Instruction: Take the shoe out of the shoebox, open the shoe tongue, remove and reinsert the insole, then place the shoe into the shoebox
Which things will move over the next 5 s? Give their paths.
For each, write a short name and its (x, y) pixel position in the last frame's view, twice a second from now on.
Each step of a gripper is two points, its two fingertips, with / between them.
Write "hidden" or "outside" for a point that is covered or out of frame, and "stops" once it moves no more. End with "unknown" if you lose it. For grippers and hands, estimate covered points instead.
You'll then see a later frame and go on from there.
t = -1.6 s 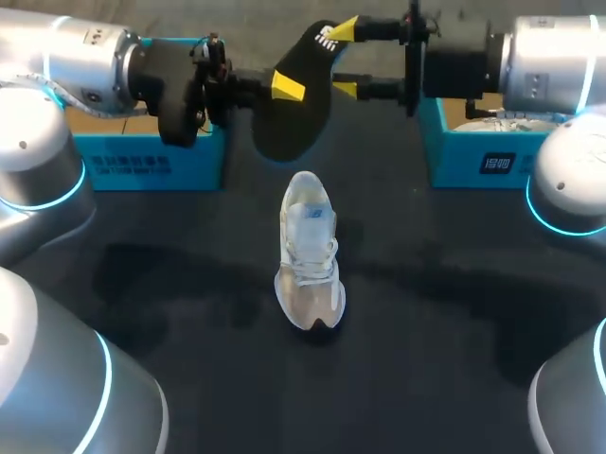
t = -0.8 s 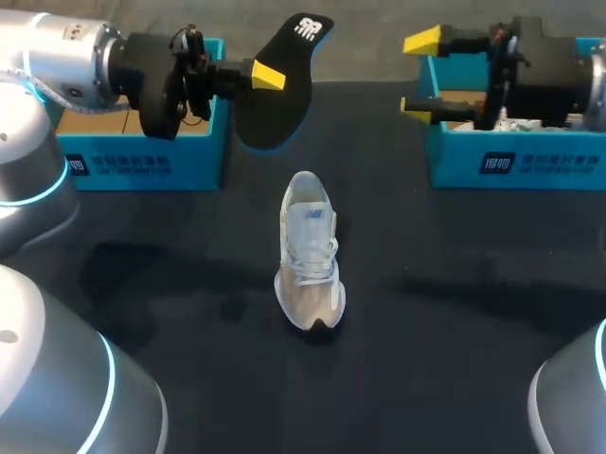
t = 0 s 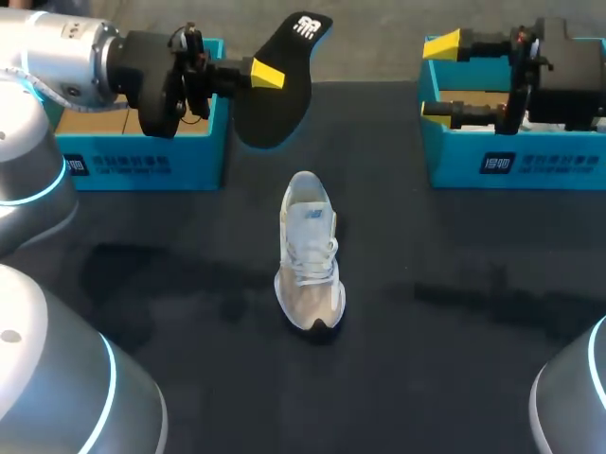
black and blue insole: (278, 84) (275, 80) (272, 76) (270, 76) (269, 77) (270, 82) (276, 90) (282, 98) (292, 104) (302, 107) (304, 110)
robot's left gripper: (282, 83)/(282, 86) (283, 73)/(284, 77) (270, 73)/(270, 78) (269, 65)/(269, 69) (263, 65)/(262, 67) (265, 53)/(264, 53) (268, 57)/(267, 55) (284, 66)/(283, 63) (297, 68)/(296, 65) (307, 72)/(306, 68) (306, 75)/(306, 72)
robot's right gripper: (424, 54)/(423, 106) (424, 54)/(423, 106) (424, 54)/(423, 106) (424, 54)/(423, 105) (424, 54)/(423, 105) (424, 54)/(423, 105) (424, 54)/(423, 105) (423, 55)/(422, 106) (403, 24)/(423, 76) outside/(426, 19) outside

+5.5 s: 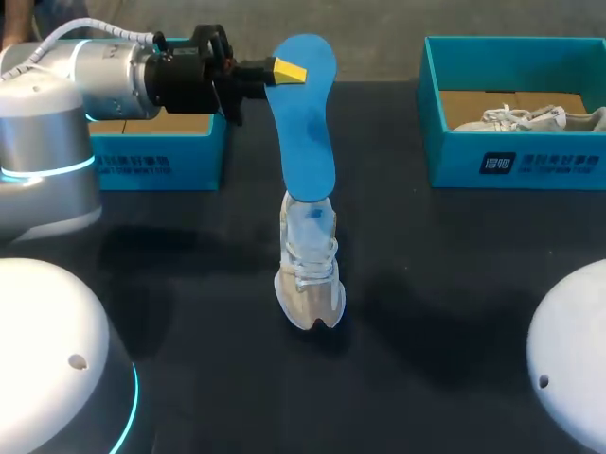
black and blue insole: (304, 114) (307, 114) (307, 113) (303, 113) (299, 112) (296, 110) (296, 109) (298, 108) (299, 108) (297, 107) (294, 102)
robot's left gripper: (305, 79)/(305, 75) (309, 79)/(308, 76) (309, 77)/(308, 73) (306, 76)/(306, 73) (301, 75)/(300, 72) (299, 73)/(299, 69) (299, 73)/(298, 69) (300, 72)/(299, 68) (303, 71)/(302, 68) (301, 69)/(300, 66) (296, 68)/(296, 66)
robot's right gripper: outside (285, 2)/outside (276, 9)/(356, 7) (272, 8)/(352, 12) (296, 5)/(373, 20) (324, 26)/(391, 55) (342, 40)/(394, 80) (361, 49)/(391, 98) (379, 56)/(383, 107) (384, 70)/(375, 119) (385, 70)/(376, 120)

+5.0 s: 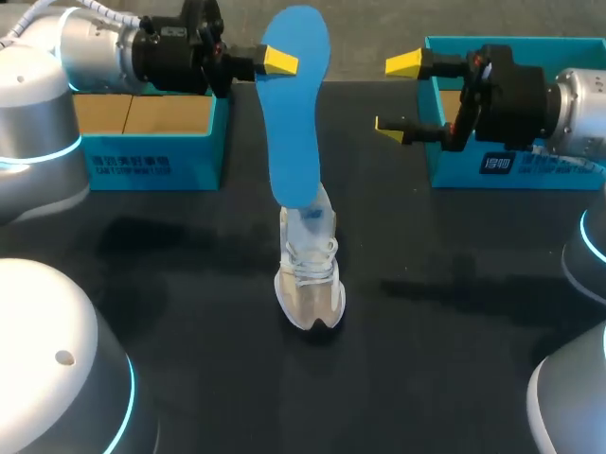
black and blue insole: (294, 102) (288, 75) (285, 64) (282, 53) (285, 40) (287, 40) (298, 54) (298, 60) (297, 66) (300, 68) (306, 69)
robot's left gripper: (296, 68)/(296, 66) (290, 45)/(289, 44) (288, 43)/(287, 43) (284, 40)/(284, 42) (287, 31)/(287, 35) (292, 44)/(292, 49) (304, 54)/(304, 58) (300, 53)/(300, 55) (300, 72)/(301, 75) (303, 73)/(303, 75) (310, 72)/(310, 74)
robot's right gripper: (385, 70)/(376, 120) (385, 70)/(376, 119) (385, 69)/(376, 119) (384, 69)/(376, 119) (385, 69)/(376, 119) (385, 69)/(376, 119) (385, 69)/(376, 119) (385, 69)/(376, 119) (384, 69)/(376, 119) (375, 70)/(372, 120) (338, 62)/(344, 104)

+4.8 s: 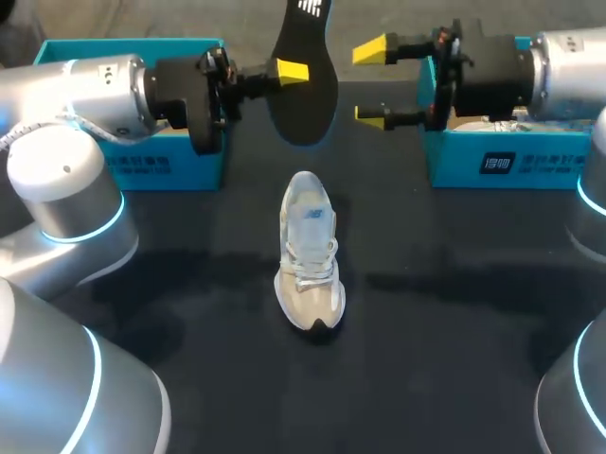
black and blue insole: (304, 70) (308, 67) (309, 62) (309, 61) (311, 70) (311, 73) (310, 65) (309, 56) (308, 46) (306, 44) (303, 44)
robot's left gripper: (307, 74)/(308, 77) (313, 71)/(313, 73) (313, 65)/(313, 68) (314, 65)/(315, 67) (302, 58)/(305, 80) (265, 59)/(268, 96) (229, 72)/(227, 113) (231, 84)/(224, 125) (235, 82)/(226, 122) (236, 83)/(226, 123) (230, 83)/(220, 124)
robot's right gripper: (353, 60)/(356, 110) (325, 69)/(331, 97) (312, 77)/(316, 98) (308, 88)/(309, 94) (310, 91)/(311, 93) (310, 91)/(311, 93) (311, 88)/(311, 90) (308, 75)/(308, 76) stops

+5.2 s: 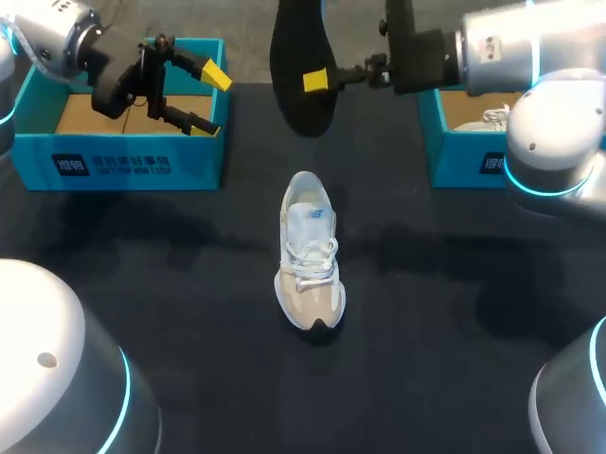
black and blue insole: (302, 44) (294, 65) (287, 86) (288, 92) (289, 93) (293, 96) (297, 100) (300, 106) (301, 116) (304, 114) (307, 116)
robot's left gripper: (227, 87)/(217, 129) (232, 103)/(220, 144) (234, 116)/(222, 156) (235, 117)/(222, 156) (235, 117)/(222, 156) (235, 117)/(222, 156) (235, 118)/(221, 158) (234, 121)/(220, 160) (238, 125)/(224, 164) (250, 132)/(234, 170) (257, 147)/(240, 185)
robot's right gripper: (305, 83)/(306, 83) (295, 106)/(295, 106) (289, 130)/(290, 130) (290, 136)/(290, 135) (291, 136)/(291, 136) (290, 136)/(291, 136) (295, 142)/(295, 142) (305, 147)/(305, 147) (303, 158)/(304, 158) (307, 154)/(307, 154) (308, 157)/(309, 156)

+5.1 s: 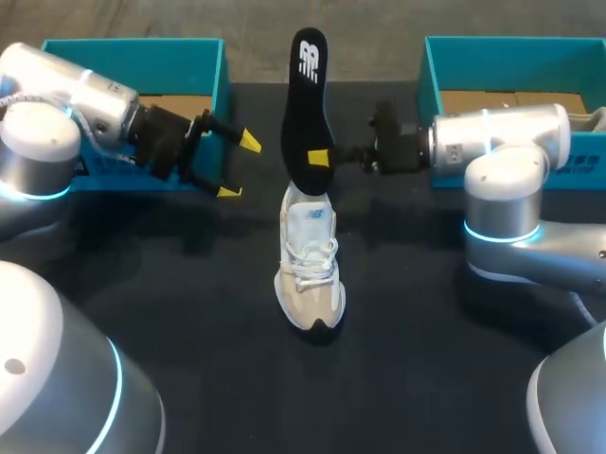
black and blue insole: (308, 116) (313, 118) (311, 124) (309, 130) (309, 136) (306, 124) (311, 127) (311, 133) (309, 131) (307, 131) (303, 132)
robot's right gripper: (309, 157)/(310, 156) (315, 160)/(315, 159) (312, 165)/(313, 165) (311, 171)/(311, 170) (311, 177)/(311, 176) (309, 163)/(309, 163) (315, 169)/(315, 169) (314, 174)/(314, 173) (312, 172)/(312, 171) (309, 170)/(309, 170) (302, 174)/(302, 174)

